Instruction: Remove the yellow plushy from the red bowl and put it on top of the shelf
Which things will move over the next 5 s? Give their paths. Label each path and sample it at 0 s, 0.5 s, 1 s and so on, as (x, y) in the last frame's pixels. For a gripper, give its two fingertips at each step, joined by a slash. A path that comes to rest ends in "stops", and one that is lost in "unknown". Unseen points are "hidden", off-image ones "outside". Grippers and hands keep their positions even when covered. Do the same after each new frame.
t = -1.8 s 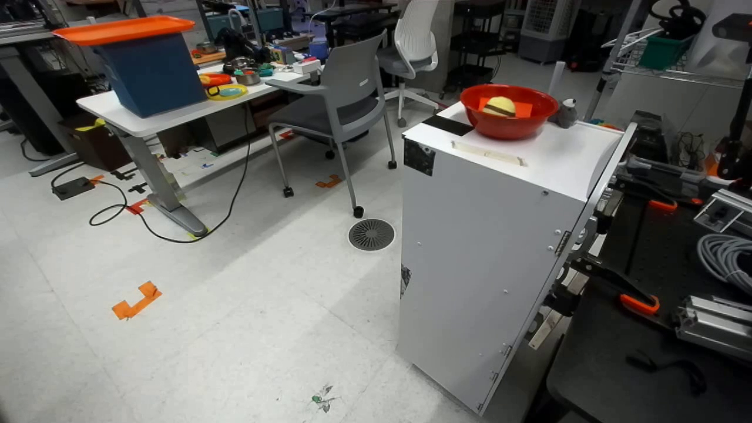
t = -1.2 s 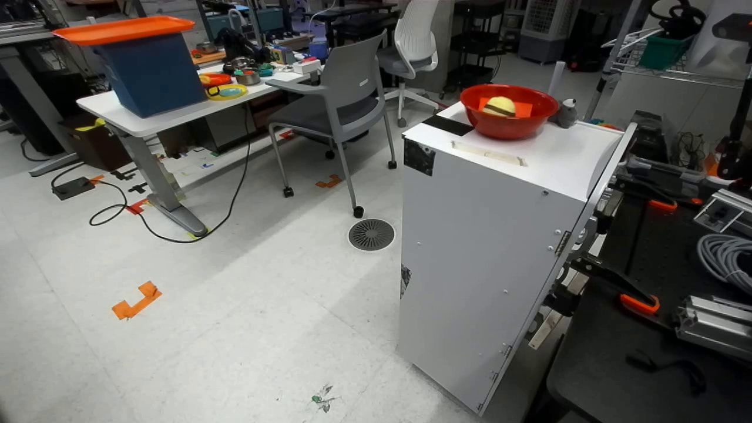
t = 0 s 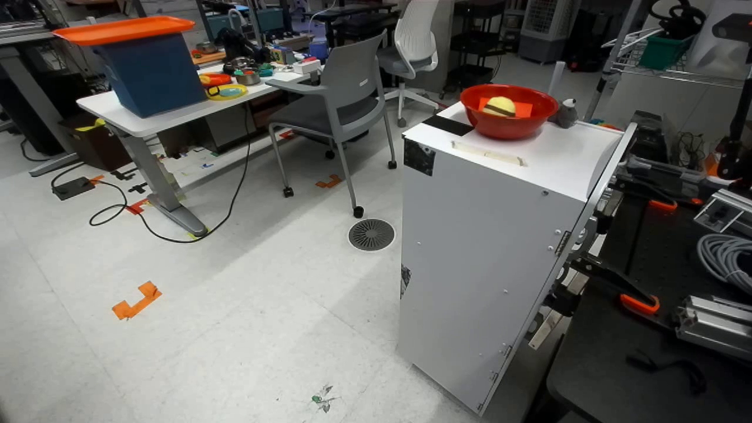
black robot gripper: outside outside outside (662, 15)/(705, 16) (632, 28)/(671, 31) (622, 26)/(659, 32) (612, 23)/(646, 34) (601, 21)/(632, 35) (573, 29)/(603, 39) (556, 53)/(586, 56) (535, 68)/(565, 67)

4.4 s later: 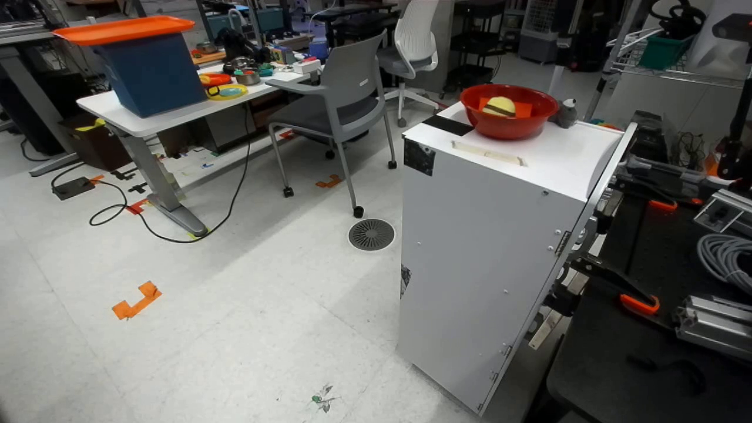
black robot gripper: (560, 49)/(591, 54) (537, 66)/(568, 65) (528, 76)/(556, 72) (525, 78)/(554, 73) (522, 80)/(550, 74) (512, 78)/(540, 72) (505, 78)/(533, 75) (505, 79)/(533, 78) (508, 81)/(536, 80) (507, 94)/(536, 92) (506, 101)/(535, 98)

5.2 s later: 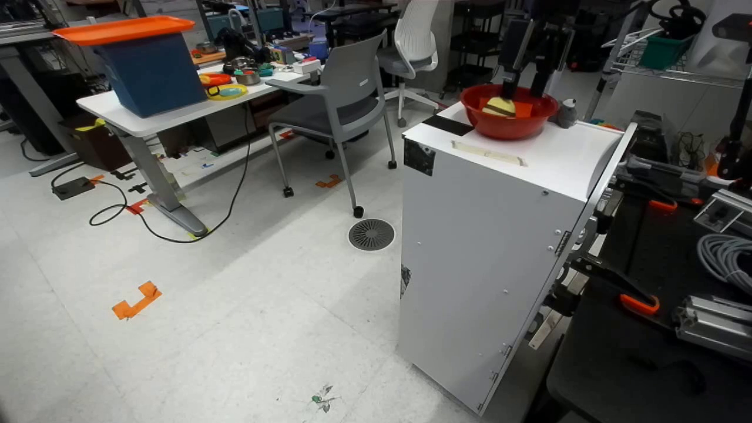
black robot gripper: (505, 101)/(535, 98) (499, 95)/(529, 94) (493, 89)/(523, 90) (486, 97)/(514, 96) (486, 101)/(514, 99) (489, 98)/(518, 97) (492, 93)/(522, 94) (493, 94)/(520, 95) (497, 101)/(513, 100) stops

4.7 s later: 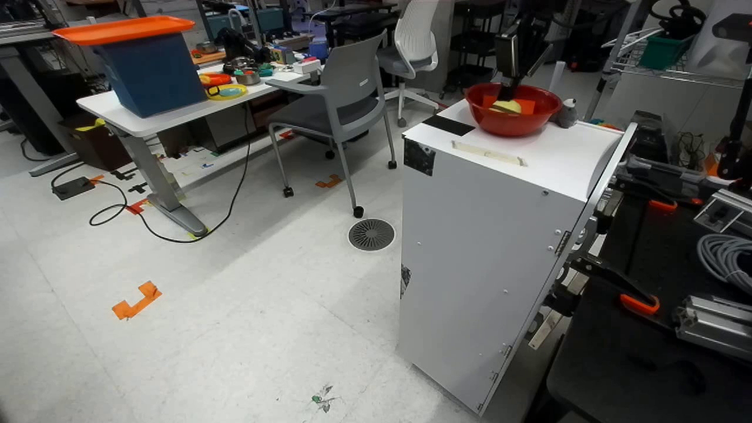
black robot gripper: (503, 102)/(509, 100) (497, 101)/(514, 100) (493, 97)/(519, 97) (489, 93)/(520, 95) (484, 94)/(519, 98) (480, 98)/(518, 104) (479, 98)/(516, 106) (483, 100)/(509, 105) (488, 102)/(502, 105) (491, 102)/(498, 103) (493, 94)/(500, 95)

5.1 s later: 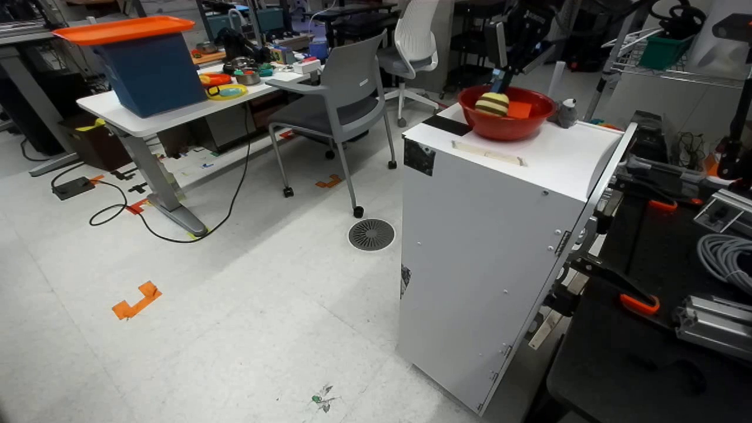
yellow striped plushy: (491, 108) (498, 97) (515, 75) (538, 65) (569, 79) (589, 88) (596, 101) (586, 123) (582, 133) stops
black robot gripper: (493, 93)/(501, 94) (500, 78)/(508, 80) (516, 57)/(525, 58) (540, 47)/(549, 47) (572, 60)/(579, 56) (591, 70)/(598, 65) (603, 75)/(613, 70) (605, 72)/(625, 68) (603, 68)/(629, 66) stops

